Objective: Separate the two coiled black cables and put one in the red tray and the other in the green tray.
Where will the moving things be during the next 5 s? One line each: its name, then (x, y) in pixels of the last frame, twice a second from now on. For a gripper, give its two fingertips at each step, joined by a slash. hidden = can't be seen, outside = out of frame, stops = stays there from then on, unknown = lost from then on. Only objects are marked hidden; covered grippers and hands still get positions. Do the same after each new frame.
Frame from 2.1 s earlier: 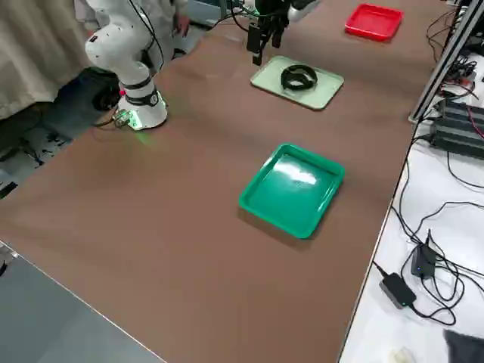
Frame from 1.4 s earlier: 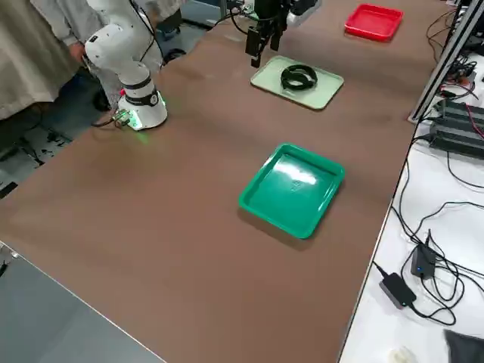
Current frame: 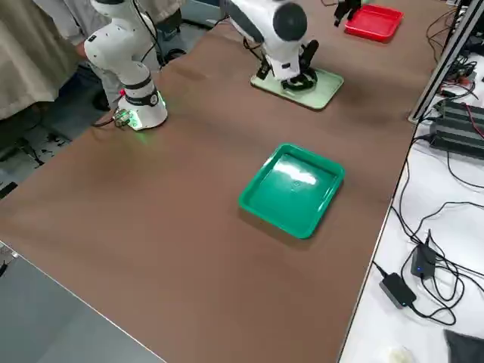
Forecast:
coiled black cable: (297, 79) (297, 79) (297, 79) (297, 79) (297, 78) (297, 75) (300, 68) (300, 65) (301, 63) stops
coiled black cable: (300, 76) (300, 76) (300, 76) (301, 76) (304, 75) (308, 71) (314, 59) (313, 54) (312, 48) (312, 44) (312, 43)
left gripper: (272, 80)/(290, 67) (277, 82)/(290, 72) (281, 84)/(289, 78) (285, 86)/(289, 82) (286, 83)/(289, 80) (286, 79)/(289, 76) (289, 70)/(292, 67) (290, 67)/(293, 64) (291, 65)/(294, 62) stops
right gripper: (337, 26)/(349, 20) (327, 45)/(337, 40) (318, 63)/(325, 59) (311, 77)/(315, 74) (313, 72)/(316, 69) (316, 63)/(319, 61) (320, 45)/(323, 42) (319, 38)/(322, 35) (318, 31)/(321, 28) (317, 25)/(320, 23) (317, 25)/(320, 22)

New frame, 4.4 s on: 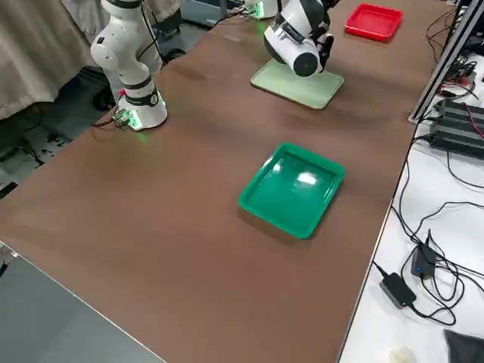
coiled black cable: (301, 61) (301, 60) (301, 60) (299, 69) (293, 91) (288, 113) (289, 142) (289, 170) (290, 187) stops
coiled black cable: (312, 44) (312, 44) (312, 43) (314, 40) (321, 33) (328, 26) (343, 17) (358, 7) (369, 5) (374, 14) (377, 19)
left gripper: (292, 63)/(295, 60) (292, 62)/(295, 59) (292, 62)/(295, 59) (290, 71)/(293, 68) (284, 94)/(287, 91) (278, 118)/(281, 115) (278, 147)/(283, 142) (278, 176)/(285, 169) (279, 183)/(291, 171) (283, 159)/(303, 135) (288, 119)/(312, 91)
right gripper: (317, 25)/(320, 23) (317, 25)/(320, 22) (317, 24)/(320, 22) (321, 21)/(324, 19) (330, 12)/(333, 10) (338, 4)/(341, 2) outside outside outside outside outside

